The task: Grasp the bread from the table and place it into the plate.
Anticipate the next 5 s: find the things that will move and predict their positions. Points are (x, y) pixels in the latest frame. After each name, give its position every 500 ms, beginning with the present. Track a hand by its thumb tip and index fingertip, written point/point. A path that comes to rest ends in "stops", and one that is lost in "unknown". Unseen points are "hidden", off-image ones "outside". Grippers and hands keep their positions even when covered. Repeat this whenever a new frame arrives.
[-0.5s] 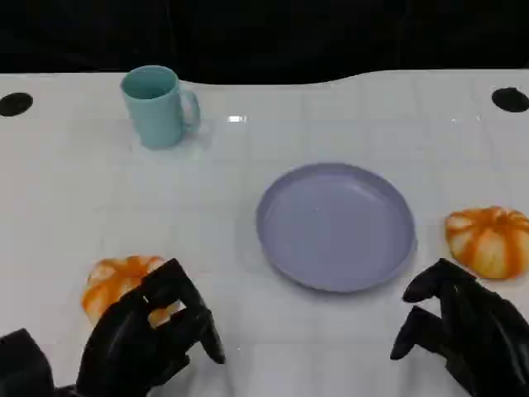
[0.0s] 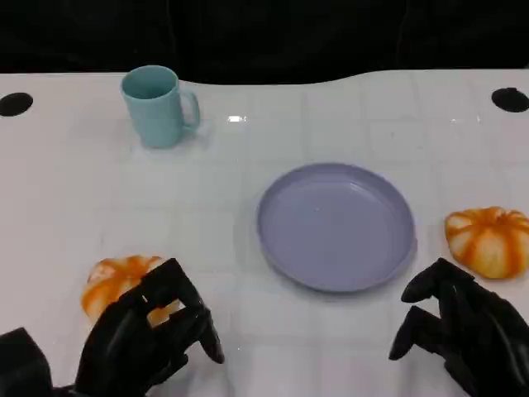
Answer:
orange-striped bread roll: (131, 294) (131, 294) (131, 294) (131, 294) (131, 294) (131, 294) (131, 294) (132, 294) (135, 289) (137, 283) (141, 273)
left black robot hand: (222, 361)/(205, 313) (213, 351)/(210, 294) (204, 340)/(216, 274) (190, 333)/(214, 255) (151, 340)/(183, 237) (138, 348)/(173, 243) (141, 348)/(172, 248) (144, 343)/(171, 250) (147, 328)/(171, 252) (157, 316)/(170, 264) (164, 305)/(169, 263)

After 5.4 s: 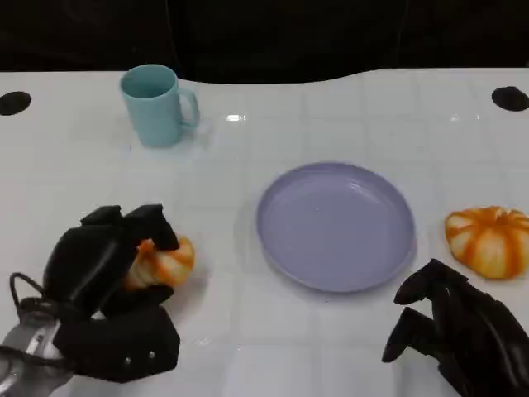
orange-striped bread roll: (147, 260) (177, 218) (210, 199) (245, 192) (278, 194) (312, 196) (317, 207) (316, 229) (316, 237) stops
left black robot hand: (173, 290)/(175, 248) (200, 249)/(202, 205) (231, 229)/(234, 185) (261, 221)/(269, 178) (291, 222)/(304, 182) (320, 223)/(339, 185) (333, 226)/(359, 181) (338, 227)/(359, 161) (341, 223)/(356, 148) (318, 213)/(339, 139) (303, 223)/(302, 171)

